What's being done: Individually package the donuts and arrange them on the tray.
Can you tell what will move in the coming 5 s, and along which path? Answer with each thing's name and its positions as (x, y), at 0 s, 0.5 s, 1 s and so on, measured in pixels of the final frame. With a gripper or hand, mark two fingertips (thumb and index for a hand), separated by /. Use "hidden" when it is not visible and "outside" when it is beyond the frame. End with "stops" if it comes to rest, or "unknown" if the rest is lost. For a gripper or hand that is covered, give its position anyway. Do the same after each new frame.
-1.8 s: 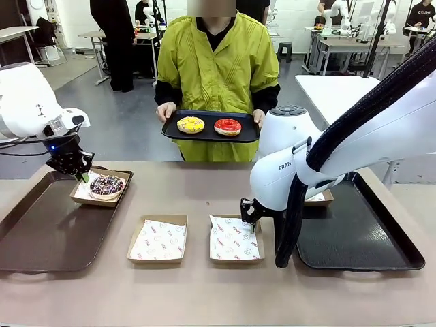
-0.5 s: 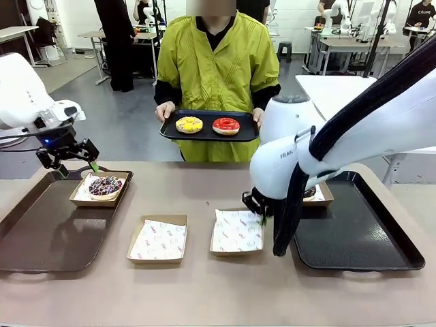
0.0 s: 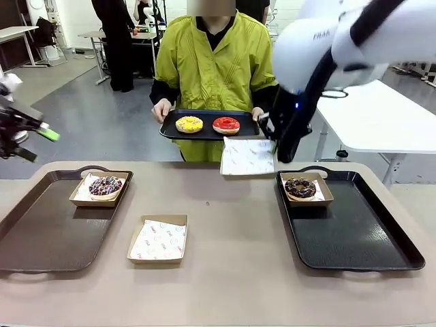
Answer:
paper-lined cardboard box: (248, 157) (241, 146) (239, 147) (236, 147) (236, 147) (236, 149) (238, 149) (251, 153) (287, 164) (327, 182) (352, 202)
red glazed donut: (226, 125) (225, 125) (224, 126) (222, 121) (223, 121) (234, 141) (237, 147) (248, 152) (282, 164) (321, 181) (344, 202)
yellow sprinkled donut: (189, 124) (188, 125) (187, 126) (186, 127) (188, 130) (192, 132) (189, 131) (182, 130) (176, 129) stops
small black serving tray: (210, 125) (208, 125) (208, 126) (207, 128) (209, 130) (213, 132) (210, 131) (203, 130) (197, 129) stops
hand on the left: (164, 115)/(162, 123) (183, 99)/(174, 109) (207, 111)/(207, 120) (226, 115)/(232, 123) (221, 115)/(227, 120) (236, 129)/(237, 145) (214, 111)/(212, 118) (177, 117)/(174, 122) (154, 121)/(149, 126) (153, 121)/(149, 125) (157, 120)/(152, 125)
hand on the right: (255, 119)/(259, 125) (253, 119)/(258, 125) (252, 120)/(256, 125) (252, 121)/(256, 126) (253, 122)/(257, 127) (256, 123)/(260, 128) (253, 123)/(257, 128) (248, 123)/(252, 129) stops
robot's left gripper: (61, 143)/(41, 161) outside outside outside outside outside outside outside (27, 137)/(13, 167) (82, 154)/(53, 174) (111, 176)/(78, 187)
robot's right gripper: (274, 157)/(274, 157) (265, 141)/(265, 141) (259, 141)/(259, 141) (259, 142)/(258, 141) (259, 141)/(258, 141) (259, 141)/(258, 141) (259, 141)/(258, 141) (259, 142)/(259, 142) (301, 150)/(301, 150) (352, 168)/(352, 168) (367, 194)/(367, 194)

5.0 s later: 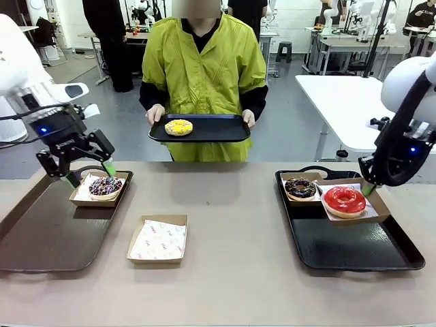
paper-lined cardboard box: (352, 202) (355, 205) (356, 206) (356, 206) (356, 219) (353, 228) (350, 228) stops
red glazed donut: (344, 202) (347, 205) (348, 207) (348, 207) (349, 219) (346, 228) (343, 228) stops
yellow sprinkled donut: (178, 127) (186, 127) (191, 127) stops
small black serving tray: (200, 128) (207, 128) (212, 128) stops
hand on the left: (157, 120)/(152, 125) (164, 119)/(160, 123) (169, 119)/(165, 123) stops
hand on the right: (246, 121)/(250, 127) (253, 121)/(257, 127) (258, 122)/(262, 128) stops
robot's left gripper: (111, 176)/(78, 187) (135, 198)/(102, 202) (140, 212)/(106, 214) (140, 211)/(106, 213) (141, 215)/(107, 217) (147, 227)/(112, 228) (150, 233)/(116, 234) (146, 237)/(121, 238) (143, 238)/(127, 239) (135, 238)/(135, 238) (138, 235)/(137, 235)
robot's right gripper: (367, 194)/(367, 194) (371, 199)/(371, 199) (371, 199)/(371, 198) (371, 199)/(371, 199) (374, 209)/(373, 209) (371, 219)/(371, 219) (368, 220)/(367, 219) (382, 218)/(352, 213) (377, 219)/(354, 214) (383, 217)/(350, 210) (382, 212)/(351, 204)

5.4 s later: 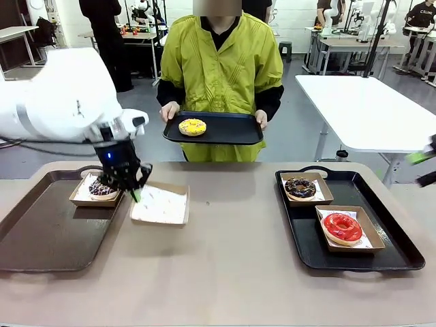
paper-lined cardboard box: (161, 204) (166, 168) (170, 162) (170, 162) (170, 162) (170, 163) (170, 163) (170, 164) (163, 163) (120, 168) (76, 179)
yellow sprinkled donut: (192, 127) (191, 127) (193, 128) (192, 130) (187, 138) (178, 150) (170, 163) (169, 163) (166, 163) (127, 169) (84, 181)
small black serving tray: (213, 128) (212, 127) (213, 129) (213, 129) (214, 131) (216, 132) (218, 134) (216, 132) (207, 130) (199, 129) (199, 130)
hand on the left: (170, 118)/(166, 122) (172, 117)/(166, 121) (168, 110)/(159, 120) (192, 121)/(191, 130) (199, 132)/(198, 143) (194, 144)/(188, 158) (189, 156)/(178, 173) (181, 132)/(173, 142) (165, 117)/(160, 122) (155, 120)/(151, 125) (155, 122)/(151, 127)
hand on the right: (259, 122)/(262, 128) (256, 122)/(261, 129) (258, 123)/(262, 129) (257, 123)/(262, 129) (258, 123)/(262, 129) (259, 124)/(263, 130) (260, 125)/(264, 130) (258, 123)/(263, 129) (251, 123)/(256, 128) (244, 123)/(249, 128) (244, 123)/(249, 129)
robot's left gripper: (137, 205)/(137, 205) (142, 164)/(142, 164) (149, 158)/(149, 158) (150, 158)/(149, 158) (150, 158)/(149, 158) (150, 158)/(149, 158) (150, 158)/(149, 158) (150, 158)/(149, 158) (148, 157)/(148, 158) (99, 157)/(99, 157) (35, 174)/(35, 174)
robot's right gripper: (412, 186)/(400, 166) outside outside stops

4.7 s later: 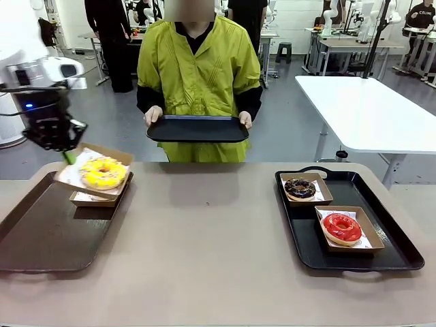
paper-lined cardboard box: (95, 171) (64, 185) (45, 193) (44, 198) (46, 215) (50, 227) (50, 232) stops
yellow sprinkled donut: (103, 173) (72, 187) (53, 195) (51, 201) (54, 218) (57, 229) (57, 233) stops
small black serving tray: (198, 129) (200, 130) (207, 131) (234, 126) (279, 118) (315, 112) (343, 112) (367, 119) (374, 126) stops
hand on the left: (153, 121)/(149, 126) (156, 122)/(152, 127) (162, 122)/(158, 128) (190, 122)/(188, 129) (245, 121)/(246, 128) (298, 119)/(301, 124) (342, 120)/(345, 125) (373, 129)/(378, 134) (381, 138)/(390, 146) stops
hand on the right: (243, 123)/(247, 128) (245, 124)/(250, 129) (251, 124)/(256, 129) (264, 115)/(271, 120) (282, 102)/(294, 106) (299, 97)/(312, 98) (312, 97)/(326, 97) (333, 104)/(343, 105) (344, 110)/(352, 110) stops
robot's left gripper: (70, 162)/(69, 162) (21, 182)/(21, 182) (19, 187)/(18, 187) (19, 187)/(19, 187) (23, 207)/(23, 207) (28, 219)/(27, 219) (33, 218)/(21, 218) (39, 215)/(11, 215) (36, 198)/(8, 204) outside outside

